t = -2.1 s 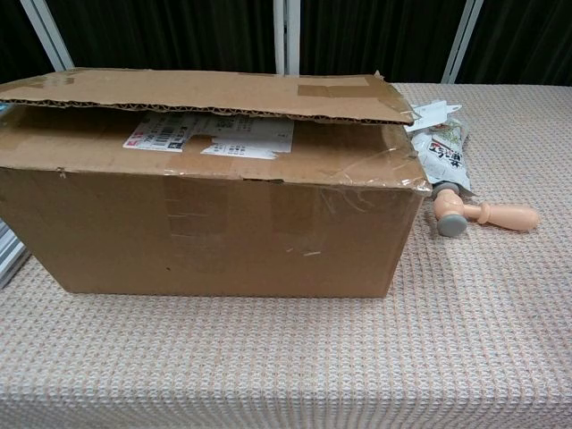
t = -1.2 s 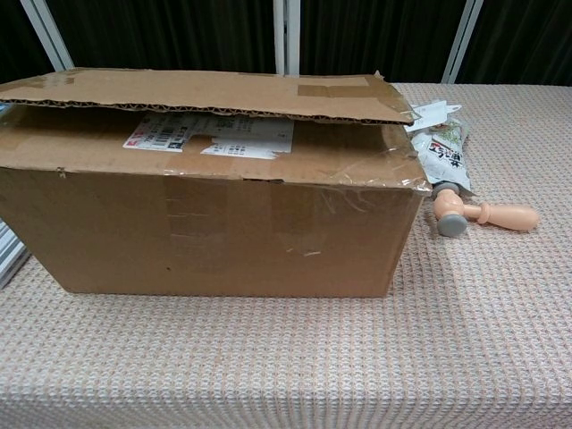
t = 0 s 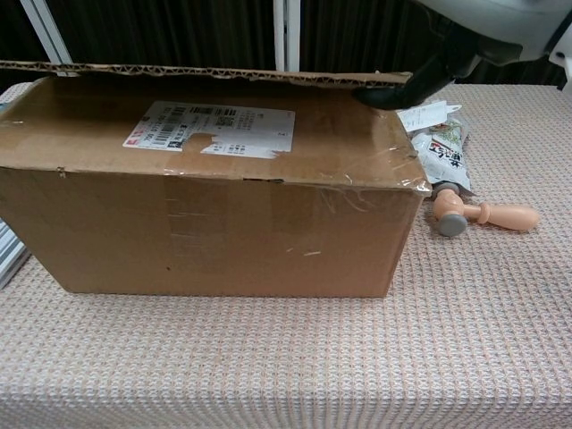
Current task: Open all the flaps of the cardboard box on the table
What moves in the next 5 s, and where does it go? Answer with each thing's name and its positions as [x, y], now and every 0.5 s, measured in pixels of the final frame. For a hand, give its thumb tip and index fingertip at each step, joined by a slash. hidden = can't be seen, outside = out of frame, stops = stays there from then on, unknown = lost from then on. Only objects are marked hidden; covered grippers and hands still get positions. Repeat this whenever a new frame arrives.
left robot hand: outside outside outside outside [39, 19]/[103, 0] [71, 10]/[147, 62] [71, 21]/[141, 76] [58, 0]/[125, 38] outside [68, 34]/[52, 61] outside

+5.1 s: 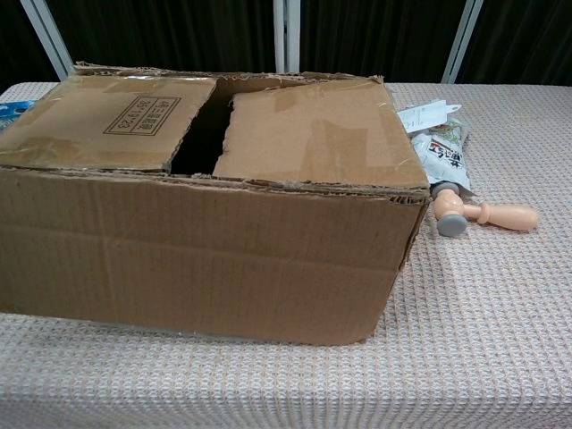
brown cardboard box: [207, 179] [207, 179] [207, 179] [198, 181] [194, 182] [185, 181] [170, 181] [159, 182] stops
left robot hand: outside [235, 97]/[273, 73] [204, 152]/[235, 120] [177, 161]/[193, 132] [169, 128]/[171, 107] [123, 62]/[106, 46] outside outside outside outside outside

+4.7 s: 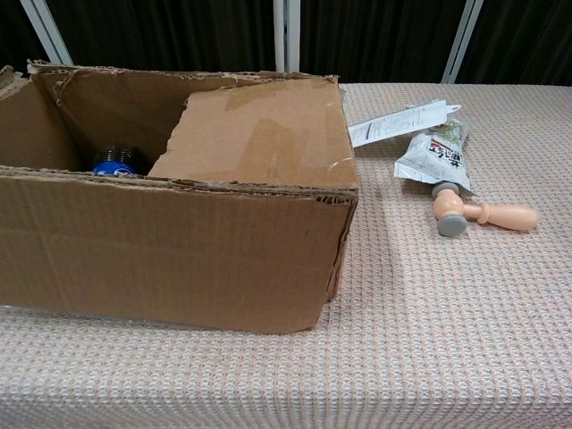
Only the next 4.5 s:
right robot hand: outside outside [129, 80]/[76, 104] [166, 123]/[132, 142] [186, 119]/[154, 127] [207, 32]/[174, 38] outside outside outside outside

